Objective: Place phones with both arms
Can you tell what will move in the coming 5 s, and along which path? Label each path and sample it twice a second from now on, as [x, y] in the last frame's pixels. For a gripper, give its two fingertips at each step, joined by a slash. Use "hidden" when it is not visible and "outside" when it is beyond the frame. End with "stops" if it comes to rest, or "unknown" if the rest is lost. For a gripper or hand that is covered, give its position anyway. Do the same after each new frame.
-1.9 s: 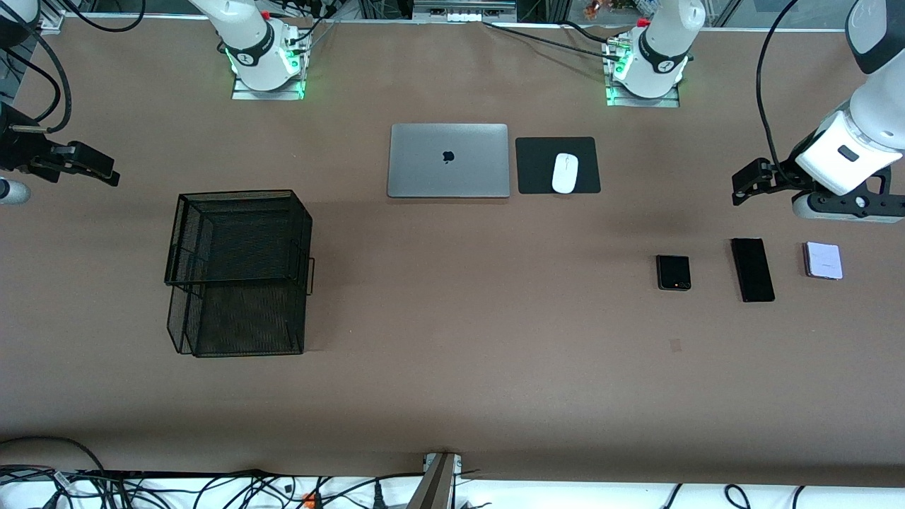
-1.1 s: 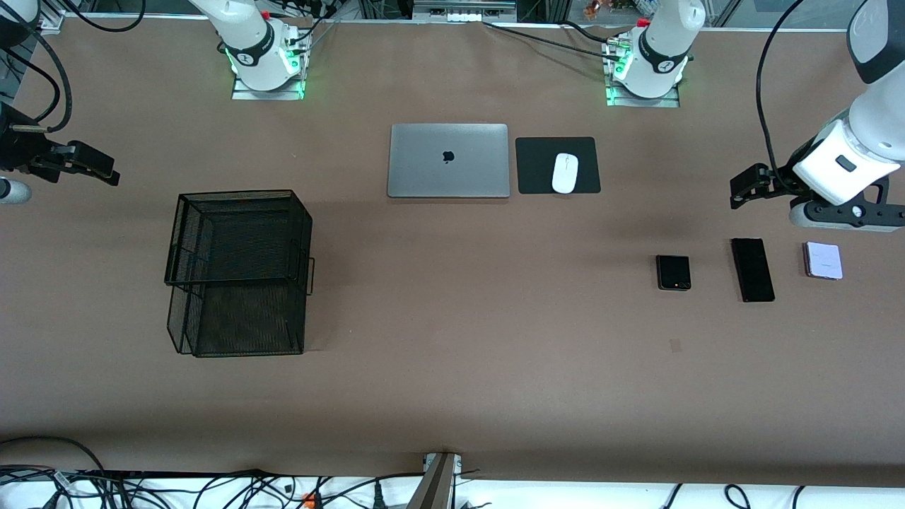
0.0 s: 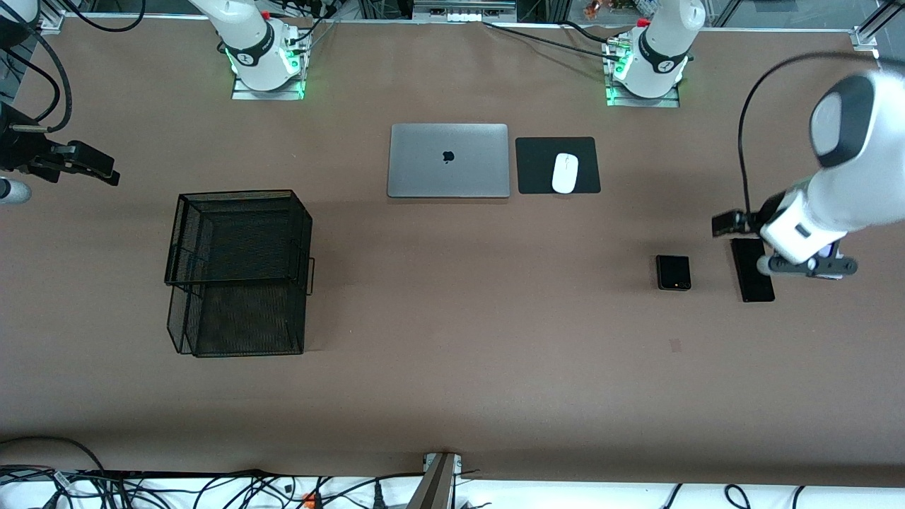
small square black folded phone: [673, 273] [673, 273] [673, 273] [673, 273] [615, 267] [552, 256] hidden [427, 260] stops
robot's left gripper: [714, 233]/[762, 235] [678, 280]/[718, 281] [656, 276]/[693, 277] [653, 275]/[685, 276] [636, 270]/[667, 275] [505, 252]/[538, 261] [414, 255]/[443, 260] [412, 262]/[448, 265] [549, 268]/[594, 267] [717, 286]/[767, 287] [737, 282]/[778, 283]
robot's right gripper: [60, 178]/[115, 181] [60, 178]/[115, 181] [60, 178]/[115, 181] [60, 178]/[115, 181] [60, 178]/[115, 181] [60, 178]/[115, 181] [60, 178]/[115, 181] [60, 178]/[115, 181] [103, 187]/[158, 185] [305, 201]/[354, 201] [415, 212]/[457, 214]

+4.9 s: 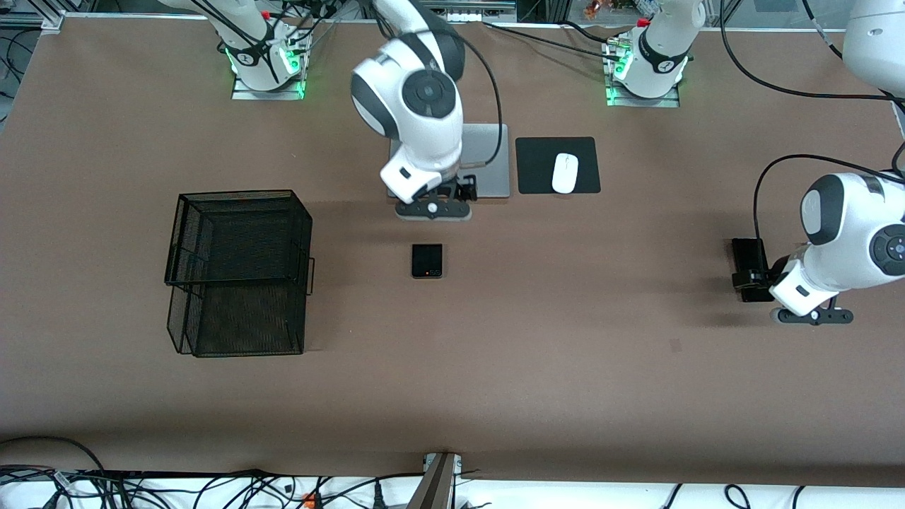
small square black folded phone: [427, 260] [427, 260] [427, 260] [428, 261] [428, 262] hidden [204, 242] stops
long black smartphone: [752, 270] [752, 270] [752, 270] [752, 270] [752, 270] [742, 271] [635, 256] [489, 242] [454, 245] [434, 247] [434, 247]
robot's left gripper: [737, 284]/[779, 284] [733, 269]/[771, 270] [732, 269]/[768, 269] [733, 270]/[768, 269] [736, 270]/[766, 270] [728, 270]/[758, 273] [634, 264]/[667, 274] [477, 239]/[507, 245] [418, 242]/[448, 244] [450, 255]/[487, 254] [575, 248]/[620, 243]
robot's right gripper: [415, 206]/[457, 208] [415, 243]/[453, 244] [412, 252]/[448, 251] [410, 255]/[445, 253] [413, 257]/[443, 256] [370, 240]/[406, 240] [213, 233]/[253, 232] [188, 232]/[223, 229] [191, 233]/[225, 231] [167, 238]/[212, 235] [206, 236]/[254, 232]

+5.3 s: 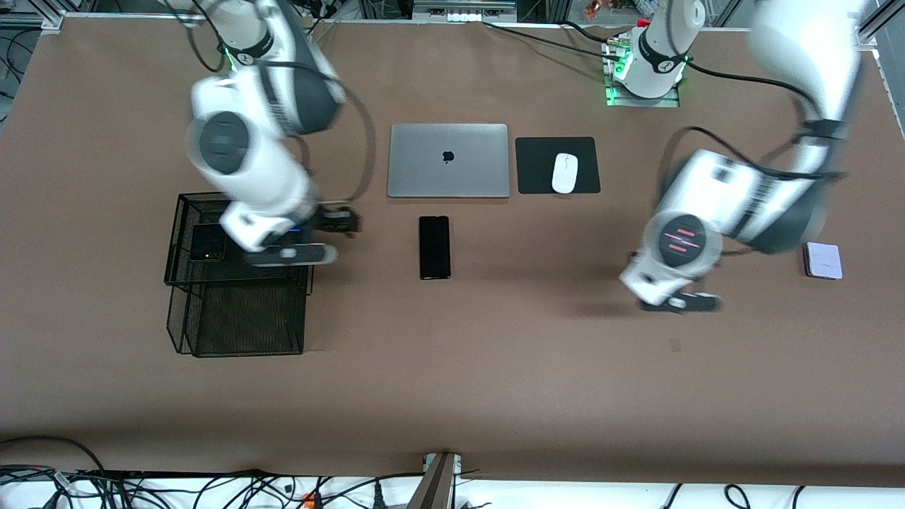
long black smartphone: [434, 247] [434, 247] [434, 247] [436, 247] [433, 246] [373, 229] [291, 222] [242, 225] [257, 229] stops
lavender folded phone: [823, 260] [823, 260] [823, 260] [823, 260] [822, 261] [811, 271] [761, 274] [713, 271] hidden [424, 252] [424, 252]
robot's left gripper: [655, 264]/[703, 263] [759, 276]/[806, 277] [819, 268]/[862, 277] [805, 263]/[841, 271] [806, 263]/[836, 270] [797, 274]/[829, 285] [750, 280]/[786, 291] [607, 268]/[643, 280] [453, 261]/[486, 268] [406, 253]/[436, 256] [423, 257]/[460, 258]
robot's right gripper: [307, 236]/[353, 235] [424, 243]/[465, 246] [418, 258]/[455, 259] [418, 259]/[454, 258] [424, 257]/[454, 256] [394, 235]/[430, 235] [246, 241]/[285, 240] [231, 235]/[265, 233] [242, 237]/[279, 236] [224, 239]/[266, 238] [194, 234]/[240, 231]

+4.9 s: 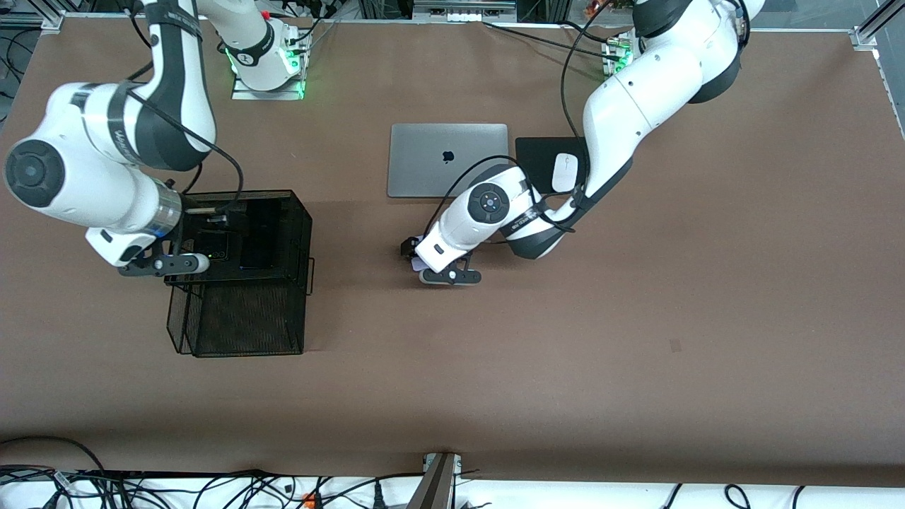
lavender folded phone: [424, 252] [424, 252] [424, 252] [424, 252] [424, 252] [425, 251] [414, 250] [341, 259] [233, 307] [243, 322] [243, 318]
robot's left gripper: [410, 256]/[445, 258] [501, 255]/[544, 254] [652, 265]/[704, 275] [732, 230]/[792, 239] [751, 205]/[809, 206] [751, 199]/[810, 200] stops
robot's right gripper: [198, 234]/[243, 231] [221, 237]/[266, 234] [361, 230]/[404, 226] [409, 244]/[448, 235] [407, 254]/[442, 246] [410, 256]/[443, 248] [414, 249]/[446, 242] [322, 257]/[362, 255] [204, 308]/[244, 307] [228, 319]/[263, 319] [215, 321]/[255, 323]

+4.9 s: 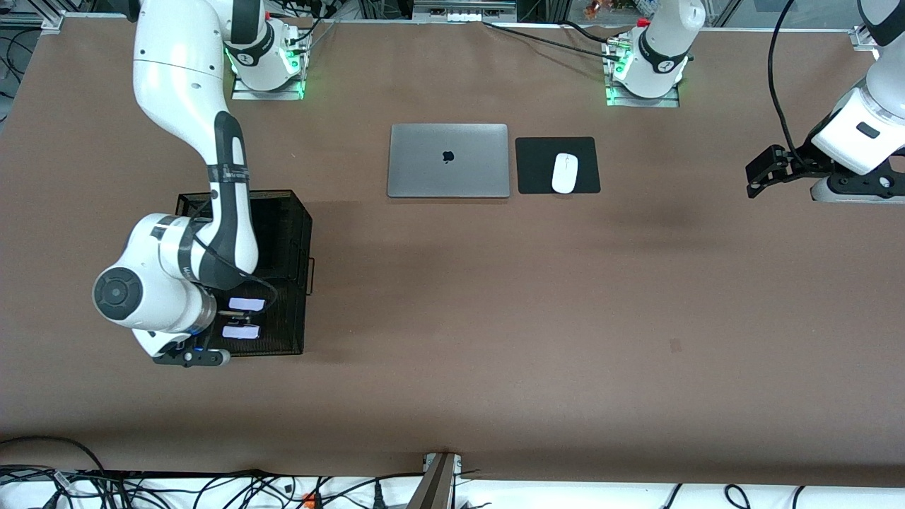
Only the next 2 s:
robot's right gripper: [218, 320]/[258, 322] [182, 301]/[226, 303] [137, 254]/[188, 253] [88, 200]/[142, 201] [62, 178]/[117, 181]

